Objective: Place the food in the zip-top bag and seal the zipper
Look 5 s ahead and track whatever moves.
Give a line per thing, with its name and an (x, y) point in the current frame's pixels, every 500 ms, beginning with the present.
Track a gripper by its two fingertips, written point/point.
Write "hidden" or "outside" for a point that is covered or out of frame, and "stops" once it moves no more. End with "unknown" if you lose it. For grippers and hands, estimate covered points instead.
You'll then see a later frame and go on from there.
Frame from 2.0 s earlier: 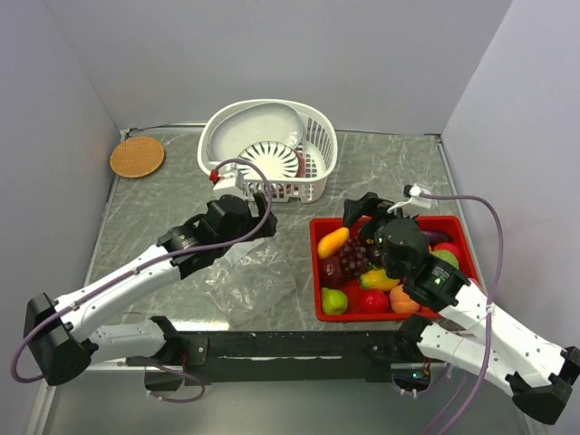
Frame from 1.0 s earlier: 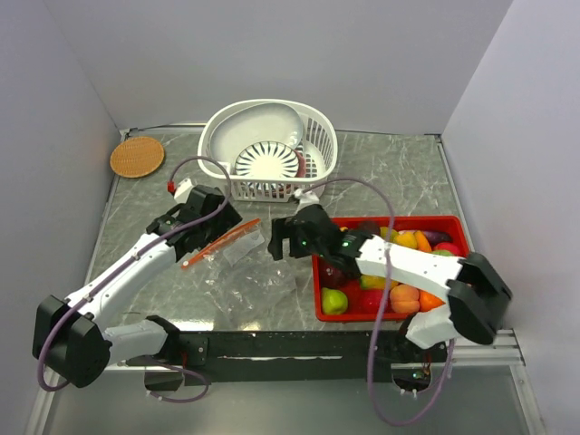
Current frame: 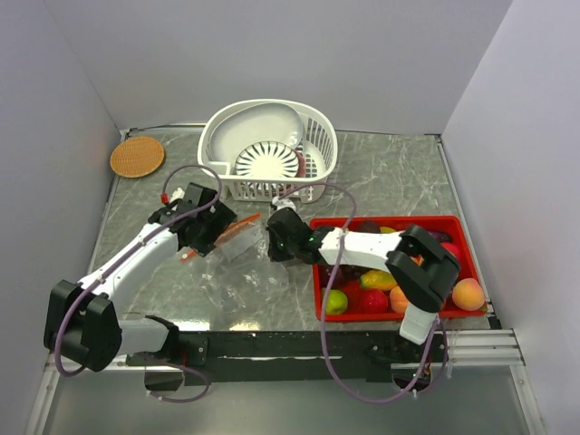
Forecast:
clear zip-top bag with orange zipper: (240, 269) (248, 243) (249, 236) (249, 236) (248, 237) (249, 237) (251, 240) (250, 240) (251, 240) (250, 247) (236, 252)
robot's left gripper: (214, 245)/(233, 221) (219, 227)/(232, 203) (217, 219)/(230, 194) (221, 217)/(232, 195) (222, 214)/(233, 193) (224, 211)/(232, 195) (227, 213)/(233, 202) (231, 213)/(235, 204) (236, 205)/(236, 205) (235, 201)/(235, 201) (248, 221)/(248, 221)
robot's right gripper: (269, 253)/(269, 253) (273, 233)/(273, 233) (277, 229)/(277, 229) (276, 231)/(276, 231) (275, 233)/(275, 233) (276, 232)/(276, 232) (276, 232)/(276, 232) (274, 234)/(274, 234) (273, 234)/(274, 234) (275, 229)/(300, 222) (266, 220)/(288, 217)

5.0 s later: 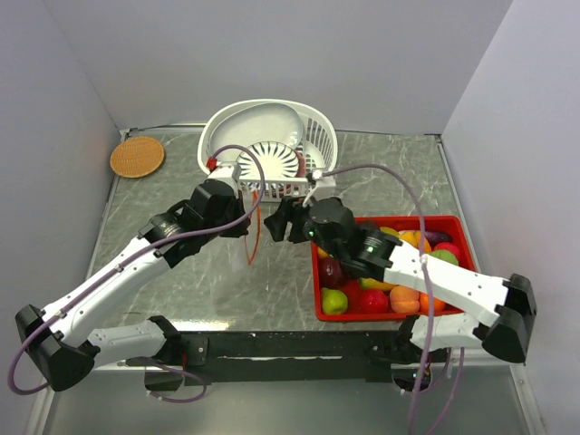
clear zip-top bag with orange zipper: (236, 252) (233, 246) (233, 245) (234, 245) (249, 237) (248, 239) (248, 238) (240, 237) (240, 237) (240, 237) (246, 239)
dark mangosteen with green cap: hidden hidden hidden hidden hidden hidden hidden hidden (376, 253) (376, 253) (365, 233)
robot's left gripper: (248, 221)/(248, 221) (247, 216)/(247, 216) (244, 218)/(244, 218) (244, 220)/(244, 220) (216, 214)/(216, 214) (219, 210)/(219, 210) (236, 214)/(236, 214) (247, 212)/(247, 212) (249, 213)/(249, 213) (250, 213)/(250, 213) (256, 216)/(256, 216)
robot's right gripper: (266, 219)/(289, 216) (255, 228)/(272, 226) (256, 222)/(274, 221) (251, 223)/(269, 223) (276, 222)/(278, 222) (280, 225)/(285, 225) (276, 223)/(291, 221) (327, 238)/(353, 246) (370, 236)/(395, 256) (373, 245)/(389, 258) (369, 219)/(388, 231)

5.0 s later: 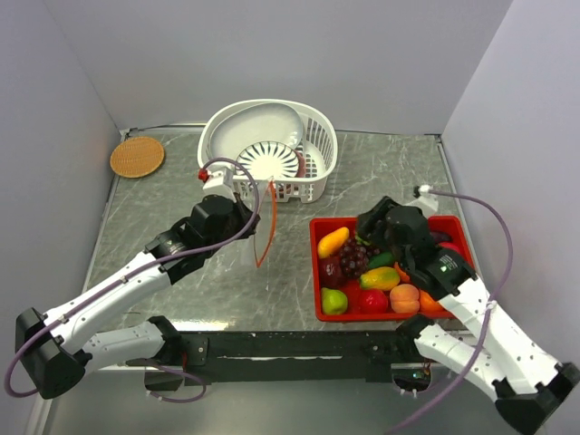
clear zip-top bag with orange zipper: (246, 239) (255, 242) (258, 242) stops
dark mangosteen with green cap: (365, 233) (296, 226) (284, 227) (282, 231) (246, 245) (245, 246) (245, 246) (246, 246) (246, 246) (246, 246) (240, 249)
round dark maroon fruit: hidden hidden hidden hidden hidden (366, 231) (366, 231) (336, 226) (295, 219) (284, 228) (257, 243)
robot's left gripper: (258, 216)/(258, 216) (268, 220)/(268, 220) (271, 217)/(271, 217) stops
robot's right gripper: (361, 217)/(380, 228) (287, 211)/(308, 216) (275, 212)/(296, 218) (273, 219)/(298, 224) (280, 219)/(307, 224) (352, 219)/(378, 232) (357, 223)/(379, 235) (363, 219)/(379, 228) (290, 213)/(308, 218) (277, 221)/(296, 226) (278, 217)/(307, 224)

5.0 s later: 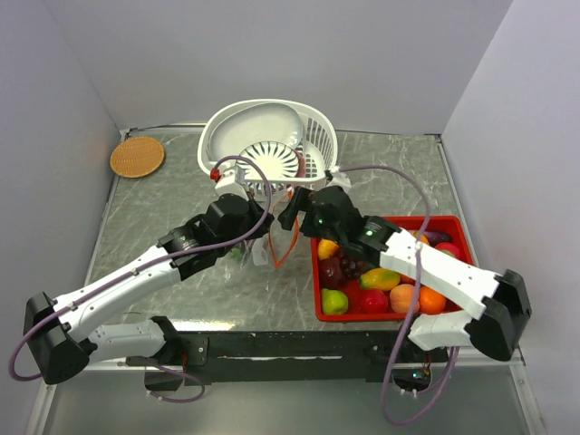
bunch of purple grapes: (354, 256) (354, 256) (354, 256) (354, 256) (354, 256) (355, 256) (356, 256) (356, 256) (356, 256) (359, 255) (367, 249)
robot's right gripper: (281, 217)/(309, 224) (342, 245)/(370, 260) (359, 240)/(384, 258) (341, 251)/(365, 264) (351, 246)/(372, 261) (365, 263)/(375, 274) (367, 263)/(375, 272) (366, 269)/(372, 274) (366, 272)/(369, 274) (372, 254)/(372, 254) (377, 225)/(377, 225)

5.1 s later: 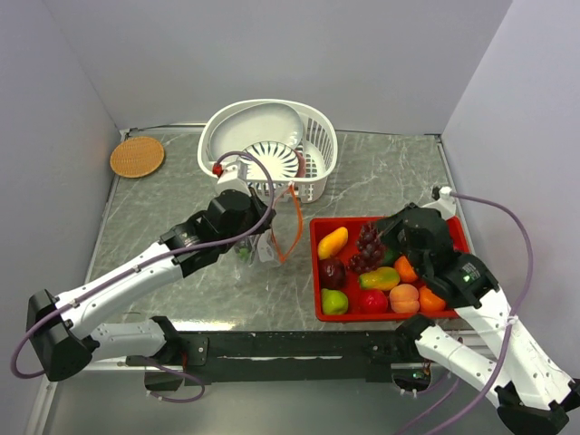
clear zip-top bag with orange zipper: (266, 237) (274, 234) (283, 231) (288, 230) (290, 232) (279, 238) (283, 239) (281, 239) (279, 237) (278, 233) (283, 233)
dark mangosteen with green cap: (244, 249) (252, 246) (263, 243) (269, 241) (273, 241) (253, 244) (259, 245) (258, 245) (261, 243) (274, 237) hidden
round dark maroon fruit: (264, 241) (273, 239) (283, 238) (288, 237) (290, 239) (270, 252) (267, 263) (267, 263) (271, 263) (284, 263) (285, 265)
bunch of purple grapes: (368, 248) (359, 211) (334, 200) (304, 203) (300, 214) (289, 226) (282, 247) (281, 243) (280, 235) (278, 229) (282, 231)
robot's left gripper: (274, 211)/(274, 211) (281, 208)/(281, 208) (288, 205)/(288, 205) (286, 202)/(286, 202) (284, 198)/(284, 198) (282, 198)/(282, 198) (282, 199)/(282, 199) (282, 199)/(282, 199) (251, 206)/(251, 206) (243, 208)/(243, 208) (253, 204)/(253, 204)
robot's right gripper: (378, 221)/(378, 221) (372, 179)/(372, 179) (326, 150)/(326, 150) (309, 170)/(309, 170) (304, 185)/(304, 185) (294, 195)/(299, 196) (305, 199)/(324, 204) (316, 233)/(331, 235) (297, 207)/(297, 207) (300, 212)/(301, 212) (326, 220)/(356, 227)

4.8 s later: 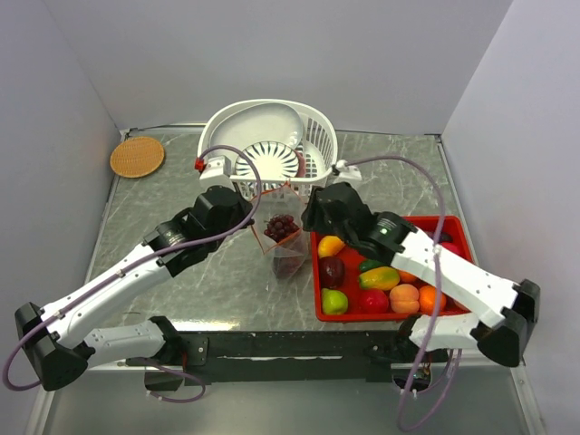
dark red apple: (331, 272) (331, 272) (331, 272) (336, 267) (323, 219) (299, 209) (281, 239) (276, 251) stops
robot's left gripper: (250, 205)/(250, 205) (255, 203)/(255, 203) (257, 202)/(257, 202) (259, 202)/(259, 202) (263, 201)/(263, 201) stops
robot's right gripper: (304, 215)/(322, 217) (337, 249)/(366, 258) (322, 261)/(348, 269) (324, 266)/(348, 274) (322, 208)/(346, 216) (284, 203)/(309, 208) (290, 202)/(320, 209) (324, 270)/(350, 276) (324, 293)/(348, 296) (325, 298)/(350, 300) (326, 299)/(349, 300)

